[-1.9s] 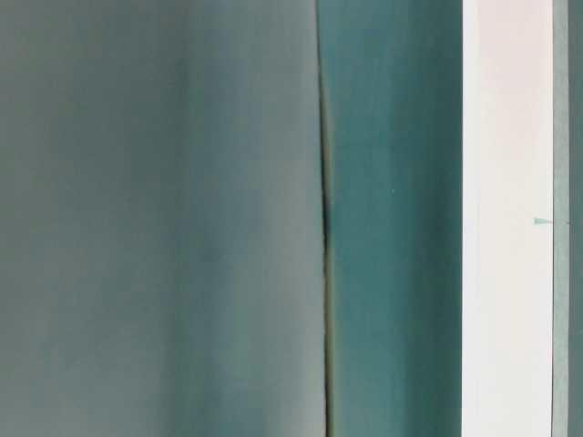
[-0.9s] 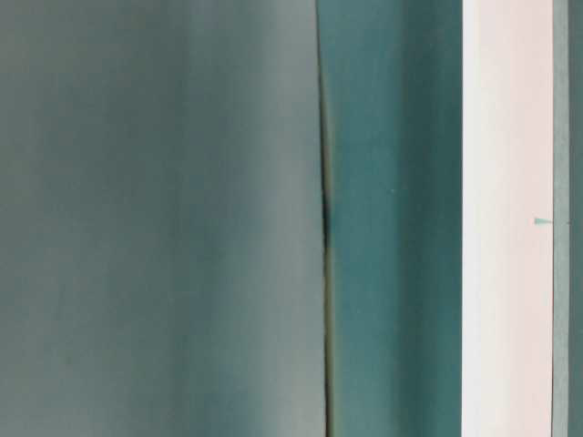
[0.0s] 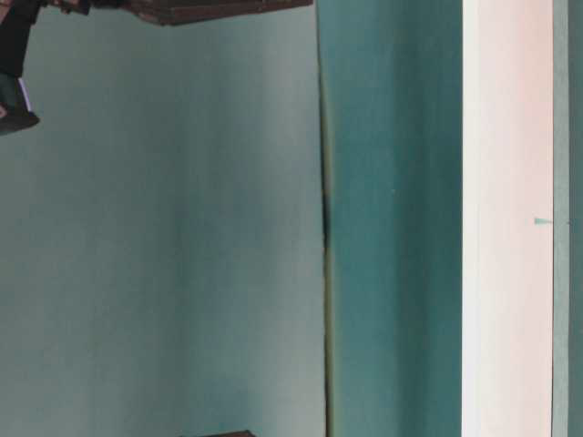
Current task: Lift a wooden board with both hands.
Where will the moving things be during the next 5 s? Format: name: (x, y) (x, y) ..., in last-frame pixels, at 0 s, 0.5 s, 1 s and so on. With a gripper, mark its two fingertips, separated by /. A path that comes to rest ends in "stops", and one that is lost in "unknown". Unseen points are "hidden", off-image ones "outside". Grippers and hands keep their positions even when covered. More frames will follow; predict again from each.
pale wooden board: (507, 220) (507, 220) (507, 220) (507, 220) (507, 220) (507, 220) (507, 220) (507, 220) (505, 220) (405, 220) (300, 216)
left gripper: outside outside outside (433, 415)/(469, 435) (473, 425)/(508, 435) (506, 429)/(540, 435) (510, 427)/(544, 435) (515, 435)/(534, 435) (515, 435)/(534, 435) outside outside
right gripper: (312, 0)/(323, 0) (299, 16)/(311, 2) (343, 23)/(369, 1) (386, 29)/(428, 1) (451, 31)/(500, 1) (493, 31)/(544, 2) (504, 35)/(556, 6) (517, 19)/(543, 8) (516, 19)/(541, 8) (419, 13)/(442, 3) (308, 5)/(329, 0)

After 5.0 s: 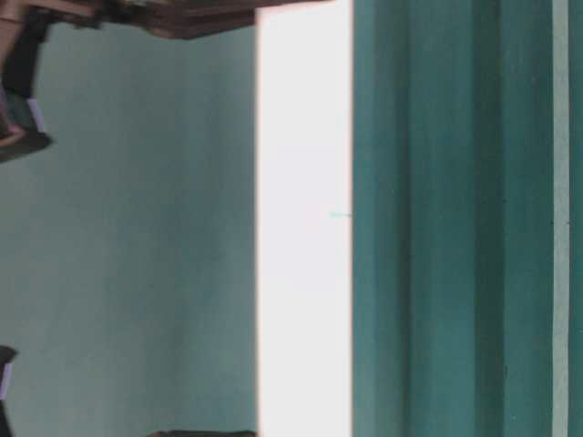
pale wooden board: (304, 216) (199, 218) (92, 212) hidden hidden hidden hidden (61, 218) (210, 217) (317, 207) (406, 211)
left gripper: outside outside outside outside outside outside outside outside outside (369, 421)/(384, 431) (415, 428)/(432, 434)
right gripper: (312, 5)/(333, 0) (216, 5)/(236, 0) outside outside outside outside outside outside (216, 2)/(237, 0) (323, 1)/(344, 0) (412, 9)/(434, 1)

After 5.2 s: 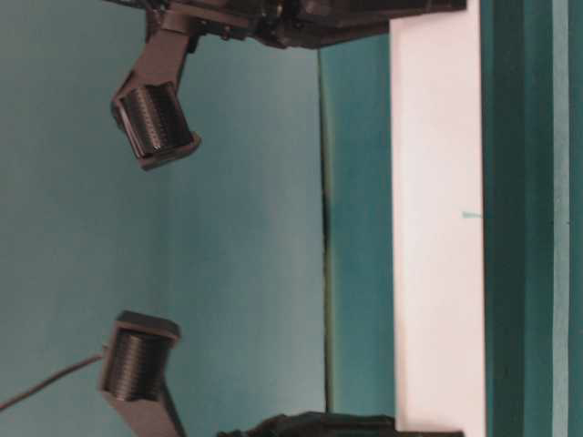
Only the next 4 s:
pale wooden board: (438, 216) (484, 224) (502, 218) stops
left gripper: (446, 432)/(464, 435) (490, 435)/(509, 435) (507, 432)/(525, 435) (507, 432)/(525, 435) (506, 434)/(525, 435) (502, 435)/(532, 435) (406, 433)/(443, 435) outside outside
right gripper: (445, 15)/(466, 2) (497, 25)/(521, 12) (513, 16)/(538, 5) (515, 17)/(539, 5) (515, 17)/(540, 5) (502, 24)/(549, 1) (408, 41)/(460, 11) outside outside

